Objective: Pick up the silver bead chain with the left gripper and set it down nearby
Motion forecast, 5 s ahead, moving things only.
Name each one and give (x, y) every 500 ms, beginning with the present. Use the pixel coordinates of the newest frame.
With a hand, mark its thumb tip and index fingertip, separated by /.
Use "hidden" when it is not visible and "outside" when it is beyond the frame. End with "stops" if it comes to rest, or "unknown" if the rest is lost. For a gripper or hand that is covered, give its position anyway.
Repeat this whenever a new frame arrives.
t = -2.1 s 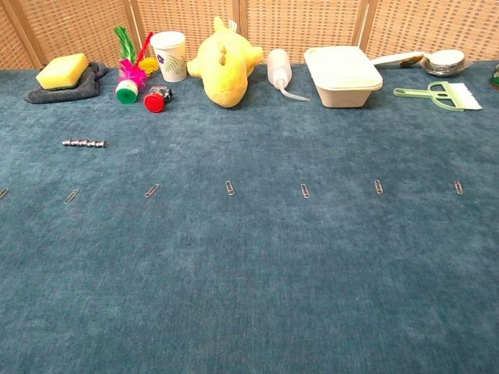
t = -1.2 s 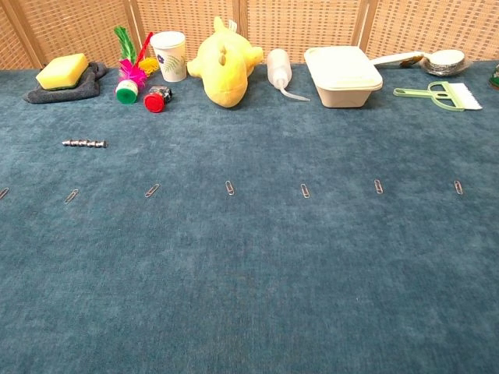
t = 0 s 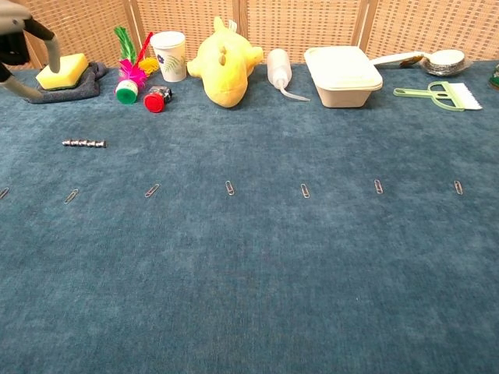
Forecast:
left robot hand: (41, 97)/(55, 71) (60, 113)/(64, 97) (73, 122)/(80, 113) (84, 133)/(90, 124) (95, 144)/(101, 135) (99, 148)/(104, 140) (99, 149)/(103, 141) (85, 146)/(89, 139) (70, 144)/(74, 136) (75, 148)/(77, 140) (73, 147)/(73, 139)

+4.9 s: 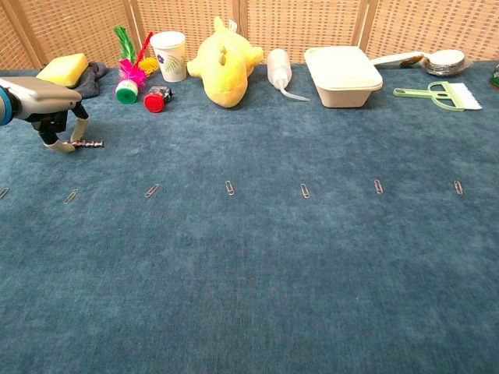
silver bead chain: (83, 143) (77, 134) (80, 111) (115, 101) (133, 138) (130, 161) (129, 169) (131, 162) (125, 128) (112, 119) (115, 139)
metal paper clip: (152, 190) (152, 190) (152, 190) (152, 190) (152, 190) (152, 190) (152, 189) (152, 178) (148, 142) (136, 130) (129, 151)
left robot hand: (74, 149)/(74, 141) (67, 138)/(68, 130) (70, 113)/(73, 105) (104, 100)/(109, 91) (123, 135)/(129, 128) (121, 158)/(127, 151) (120, 165)/(126, 158) (121, 158)/(127, 151) (115, 126)/(119, 118) (102, 118)/(106, 110) (101, 123)/(118, 97)

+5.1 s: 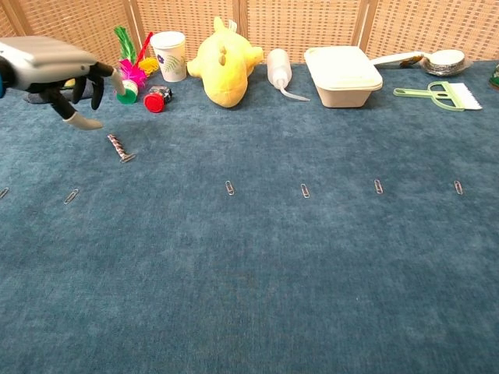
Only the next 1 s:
left robot hand: (101, 125)/(123, 93) (9, 113)/(27, 70) outside

